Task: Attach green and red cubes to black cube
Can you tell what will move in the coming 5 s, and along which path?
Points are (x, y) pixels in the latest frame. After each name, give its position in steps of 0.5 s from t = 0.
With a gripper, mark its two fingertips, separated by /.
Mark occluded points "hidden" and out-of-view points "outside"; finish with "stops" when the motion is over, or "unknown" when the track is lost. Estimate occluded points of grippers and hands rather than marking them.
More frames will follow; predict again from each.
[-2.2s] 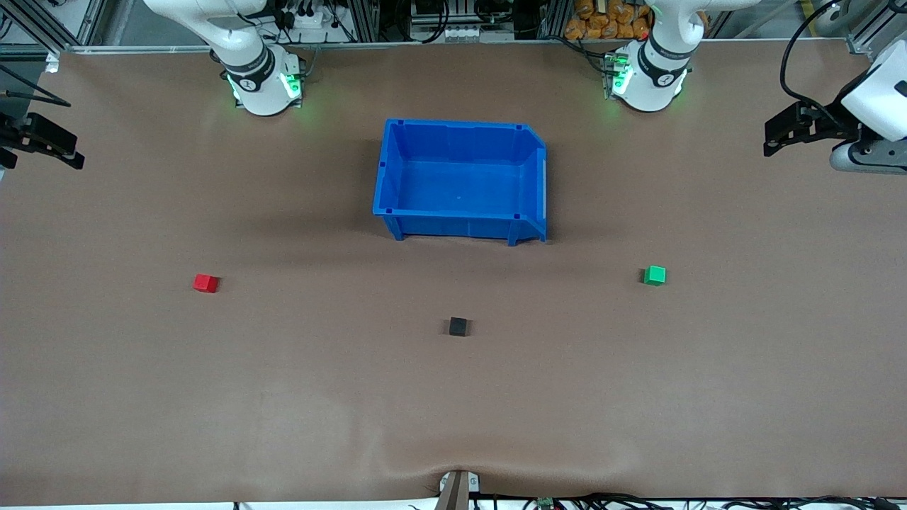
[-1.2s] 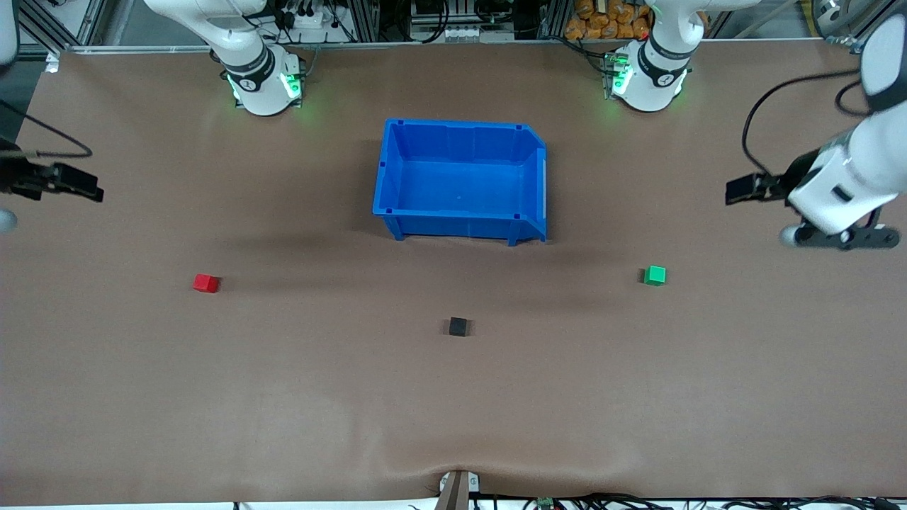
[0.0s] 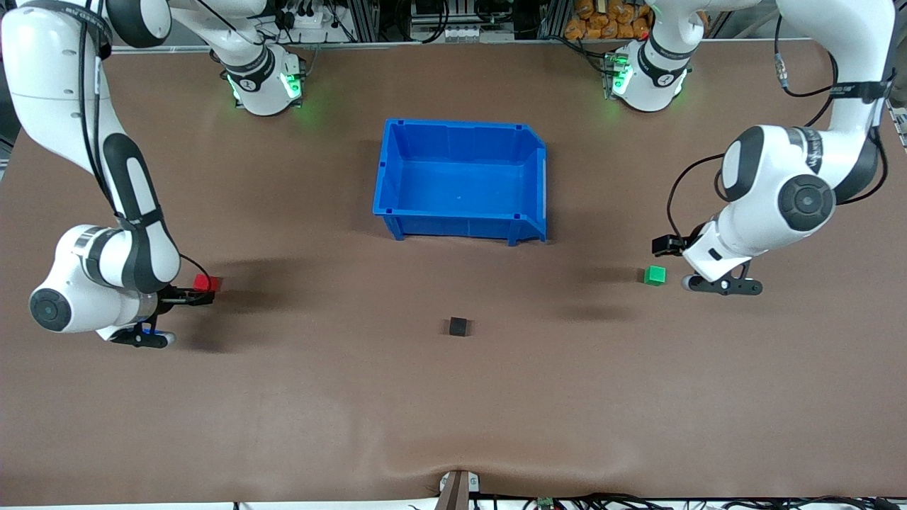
red cube: (206, 283) (202, 282) (246, 295) (299, 310) (378, 325) (417, 322) (436, 324) stops
green cube: (655, 275) (654, 276) hidden hidden hidden hidden (594, 306) (550, 319) (522, 323) (503, 325) (487, 327)
robot's left gripper: (660, 257)/(703, 259) (645, 279)/(684, 284) (636, 280)/(673, 285) (637, 279)/(672, 285) (646, 282)/(662, 284) (636, 296)/(652, 292) (597, 317)/(607, 305) (551, 330)/(554, 315) (521, 331)/(523, 315) (500, 338)/(500, 322) (488, 334)/(489, 319)
robot's right gripper: (175, 291)/(210, 294) (191, 286)/(209, 289) (210, 292)/(222, 299) (294, 307)/(301, 322) (376, 319)/(377, 336) (416, 314)/(416, 330) (434, 318)/(434, 334) (431, 316)/(432, 346) (360, 313)/(370, 352) (200, 299)/(226, 333) (69, 231)/(122, 233)

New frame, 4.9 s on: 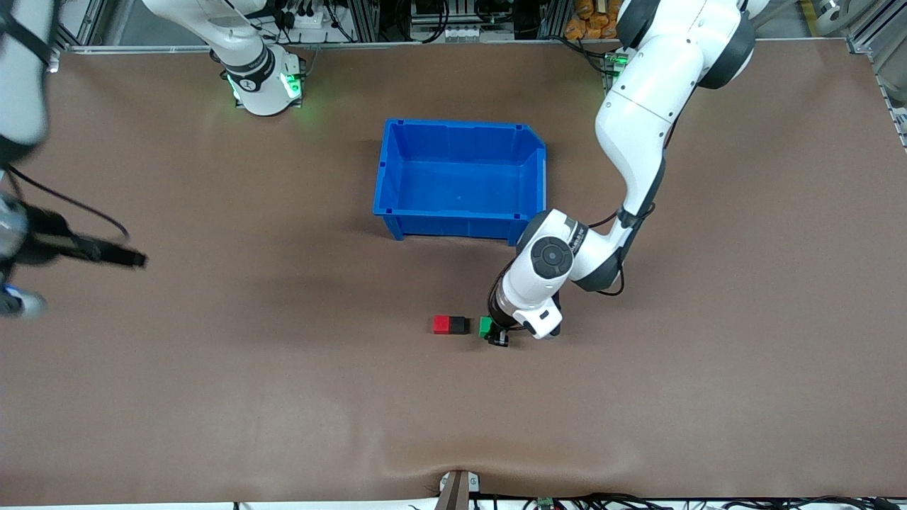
green cube: (488, 327) (483, 324) (476, 320) stops
robot's left gripper: (491, 336)/(491, 321) (485, 333)/(486, 318) (478, 329)/(479, 314) (477, 329)/(478, 315) (472, 337)/(473, 311) (476, 349)/(482, 314) (560, 364)/(574, 324) (683, 325)/(708, 289) (747, 244)/(796, 227) (747, 197)/(806, 195) (759, 168)/(822, 173)
robot's right gripper: (97, 250)/(145, 263) (33, 165)/(91, 160) outside/(60, 155) (1, 156)/(69, 153) (12, 151)/(76, 146) (13, 151)/(76, 146) (12, 153)/(76, 148) stops

